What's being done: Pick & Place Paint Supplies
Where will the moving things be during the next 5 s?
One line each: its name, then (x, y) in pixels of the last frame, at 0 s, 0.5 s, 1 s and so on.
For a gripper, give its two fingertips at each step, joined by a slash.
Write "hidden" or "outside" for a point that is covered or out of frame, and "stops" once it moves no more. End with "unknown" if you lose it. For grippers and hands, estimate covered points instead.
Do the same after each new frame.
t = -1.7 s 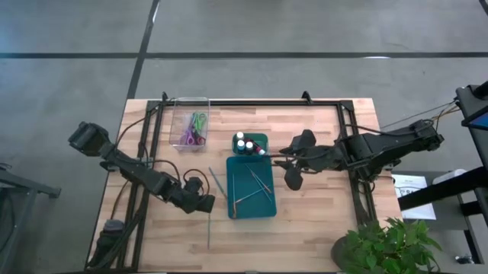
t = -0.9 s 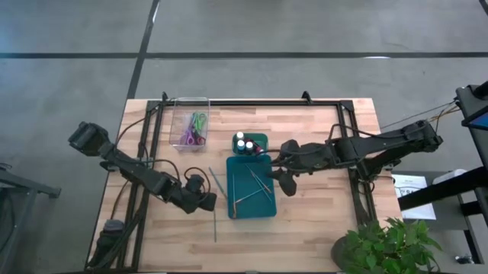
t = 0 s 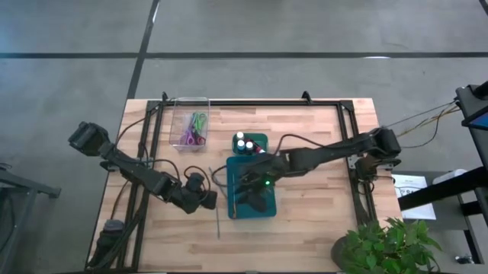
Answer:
thin blue paintbrush: (217, 217) (220, 213) (222, 209) (224, 207) (226, 206) (226, 204) (225, 203) (226, 203) (226, 202) (233, 200) (241, 198)
robot's left gripper: (215, 199)/(215, 199) (218, 194)/(218, 194) (218, 194)/(218, 194) (219, 193)/(219, 193) (220, 193)/(220, 193) (220, 190)/(220, 190) (220, 189)/(220, 189) (220, 189)/(220, 189) (215, 192)/(217, 193) (204, 194)/(207, 196) (204, 194)/(206, 196)
robot's right gripper: (236, 202)/(235, 194) (231, 207)/(230, 199) (229, 208)/(229, 200) (227, 204)/(227, 196) (224, 199)/(225, 191) (223, 196)/(224, 188) (218, 196)/(219, 190) (217, 196)/(217, 195) (217, 195)/(217, 195) (229, 185)/(229, 185) (248, 182)/(248, 182)

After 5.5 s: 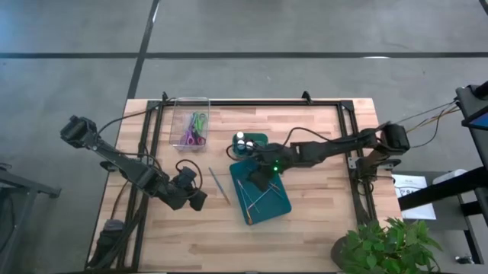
thin blue paintbrush: (249, 196) (249, 196) (247, 196) (242, 194) stops
large teal tray: (260, 190) (260, 190) (259, 190) (254, 190) stops
robot's left gripper: (204, 194)/(207, 196) (204, 194)/(207, 196) (204, 194)/(207, 196) (204, 194)/(207, 196) (204, 194)/(207, 196) (204, 192)/(207, 194) (207, 185)/(209, 188) (210, 181)/(210, 186) (215, 181)/(214, 185) (220, 185)/(218, 189) (219, 190)/(217, 195)
robot's right gripper: (246, 179)/(248, 175) (284, 181)/(284, 181) (292, 199)/(292, 199) (281, 208)/(281, 208) (276, 211)/(276, 211) (277, 200)/(277, 200) (273, 195)/(273, 195) (275, 185)/(275, 185) stops

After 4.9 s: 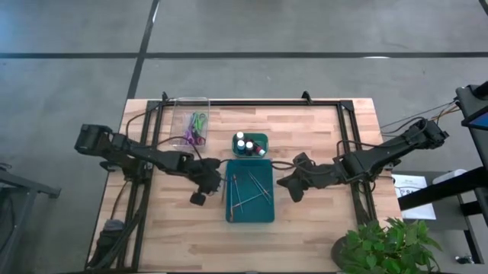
thick blue paintbrush: (224, 183) (223, 183) (223, 183) (223, 183) (221, 182) (221, 182) (220, 182) (220, 182) (220, 182) (218, 180) (215, 179)
robot's left gripper: (220, 186)/(218, 191) (213, 205)/(213, 210) (215, 199)/(217, 203) (221, 203)/(224, 207) (217, 200)/(220, 203) (214, 199)/(217, 203) (210, 193)/(214, 197) (214, 195)/(217, 198) (213, 194)/(216, 197) (212, 194)/(212, 195) (205, 194)/(205, 194)

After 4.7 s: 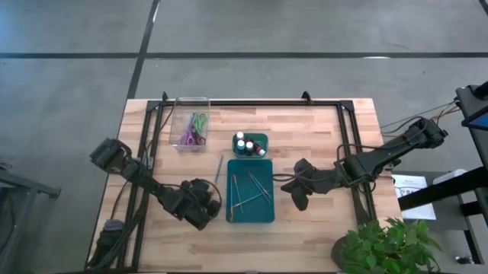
thick blue paintbrush: (217, 178) (214, 179) (218, 180) (234, 183) (243, 186) (246, 195) stops
robot's left gripper: (210, 194)/(210, 194) (208, 197)/(208, 197) (213, 199)/(213, 199) (228, 203)/(228, 203) (235, 206)/(235, 206) (236, 206)/(238, 209) (241, 196)/(244, 201) (256, 172)/(256, 177) (220, 161)/(219, 167) (201, 163)/(201, 169) (196, 163)/(196, 169)
robot's right gripper: (281, 189)/(281, 189) (280, 187)/(280, 187) (280, 186)/(280, 186) (280, 184)/(280, 184) (286, 177)/(286, 177) (287, 176)/(287, 175) (287, 176)/(287, 175) (287, 173)/(287, 173) (284, 162)/(284, 162) (285, 152)/(285, 152) (291, 143)/(291, 143)

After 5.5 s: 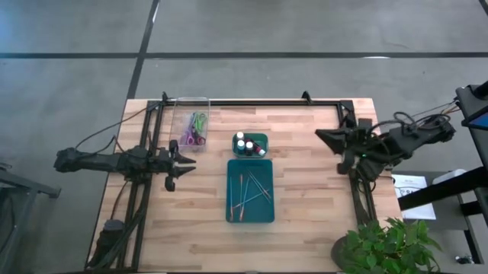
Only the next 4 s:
robot's right gripper: (314, 132)/(314, 132) (330, 163)/(330, 163) (339, 181)/(339, 181) (319, 183)/(319, 183) (331, 208)/(331, 208) (324, 201)/(324, 201) stops

